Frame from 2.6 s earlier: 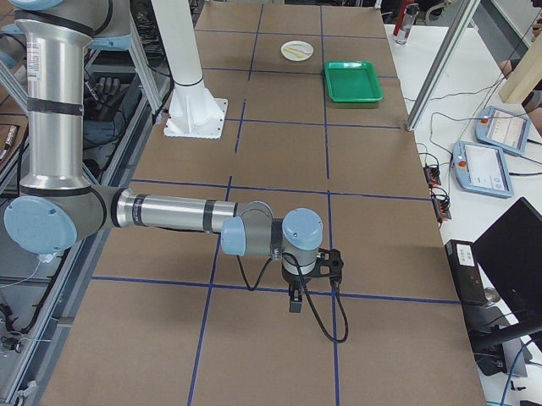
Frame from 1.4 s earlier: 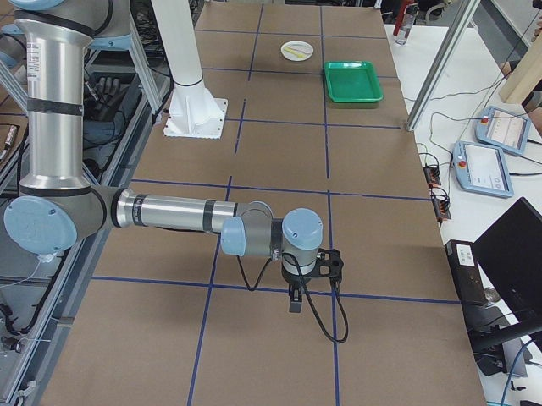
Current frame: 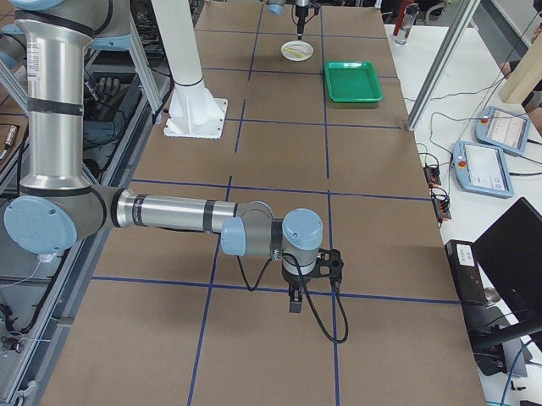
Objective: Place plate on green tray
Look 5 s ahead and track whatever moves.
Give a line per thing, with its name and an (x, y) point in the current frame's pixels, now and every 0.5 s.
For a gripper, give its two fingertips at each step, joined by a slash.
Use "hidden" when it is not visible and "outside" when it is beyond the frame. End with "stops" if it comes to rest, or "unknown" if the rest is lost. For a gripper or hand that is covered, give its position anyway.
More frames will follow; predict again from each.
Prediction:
white plate with yellow utensil: (296, 51) (296, 51) (296, 51) (296, 50) (293, 46) (306, 45) (320, 43) (336, 55) (353, 72) (352, 76) (351, 81)
right gripper: (300, 40)/(300, 36) (300, 42)/(300, 38) (300, 43)/(300, 40) (299, 44)/(299, 42) (296, 38)/(296, 36) (307, 37)/(307, 35) (318, 35)/(317, 33) (330, 47)/(329, 46) (343, 64)/(341, 63) (343, 67)/(339, 66) (344, 69)/(336, 68)

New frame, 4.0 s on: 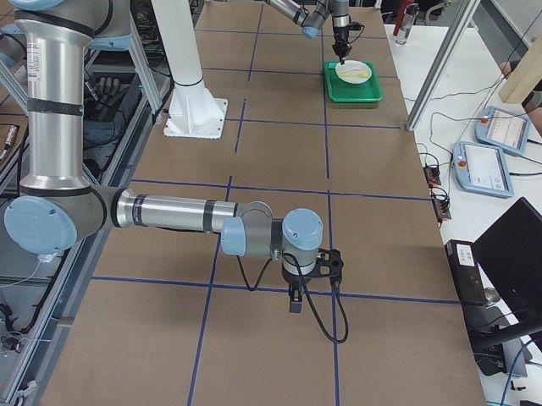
right gripper: (343, 64)/(341, 63) (343, 67)/(339, 66) (344, 69)/(336, 68) (346, 64)/(336, 63) (345, 52)/(335, 50) (339, 37)/(332, 33) (335, 25)/(330, 21) outside outside outside outside

